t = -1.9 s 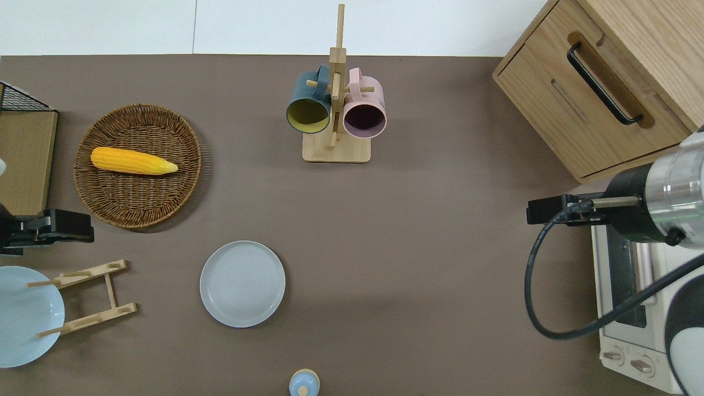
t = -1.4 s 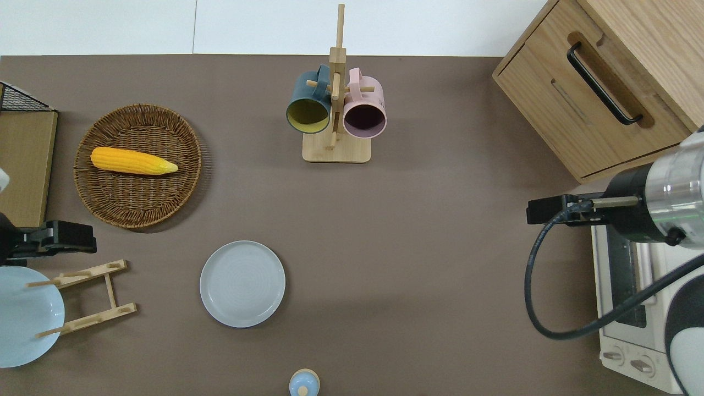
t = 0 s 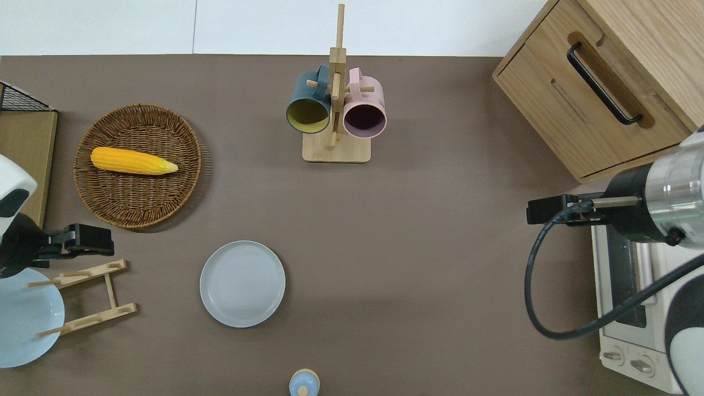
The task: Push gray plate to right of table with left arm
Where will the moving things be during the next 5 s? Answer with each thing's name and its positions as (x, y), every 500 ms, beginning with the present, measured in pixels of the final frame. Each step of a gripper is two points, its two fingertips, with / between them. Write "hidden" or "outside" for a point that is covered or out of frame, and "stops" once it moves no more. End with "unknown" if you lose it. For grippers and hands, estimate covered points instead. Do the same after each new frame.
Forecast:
gray plate: (242, 284) (242, 284) (242, 284) (242, 284) (242, 284) (244, 284) (255, 284) (266, 284) (287, 284) (318, 284) (359, 286)
left gripper: (113, 245)/(113, 252) (153, 250)/(153, 257) (168, 257)/(168, 264) (208, 276)/(208, 283) (222, 285)/(222, 292) (217, 287)/(217, 293) (229, 287)/(229, 293) (240, 287)/(240, 293) (263, 289)/(263, 294) (297, 291)/(298, 296) (340, 294)/(343, 298)

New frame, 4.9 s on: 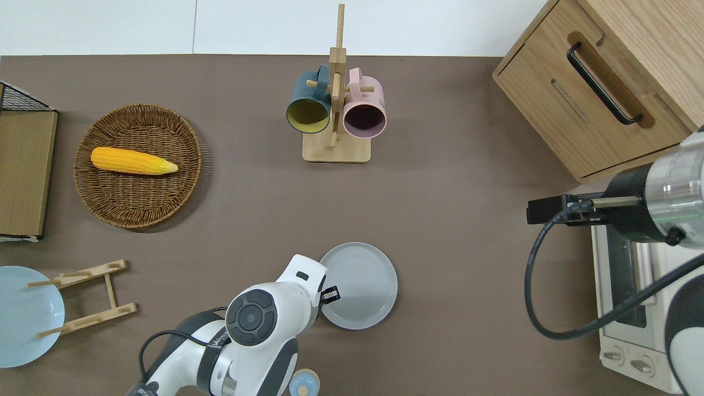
gray plate: (355, 286) (382, 284) (399, 284) (409, 284) (416, 284) stops
left gripper: (337, 294)/(339, 298) (364, 294)/(366, 298) (381, 294)/(383, 298) (392, 294)/(394, 298) (402, 292)/(404, 298) (392, 288)/(393, 294) (343, 270)/(344, 276) (295, 252)/(295, 258) (248, 234)/(248, 240) (191, 221)/(191, 228) (149, 218)/(149, 225)

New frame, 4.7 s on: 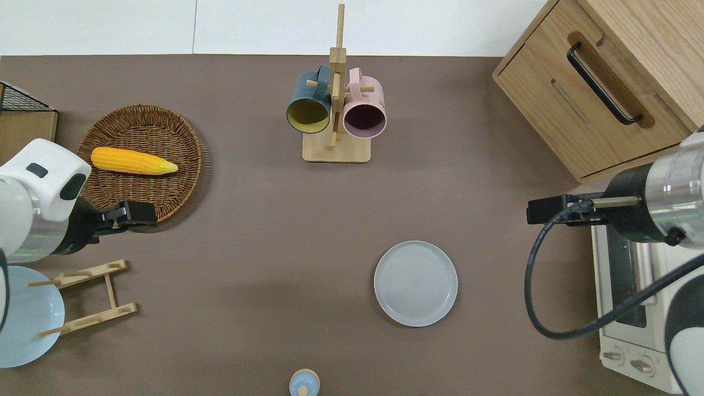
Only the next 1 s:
left gripper: (156, 219)/(156, 225) (143, 218)/(143, 224) (133, 219)/(133, 225)

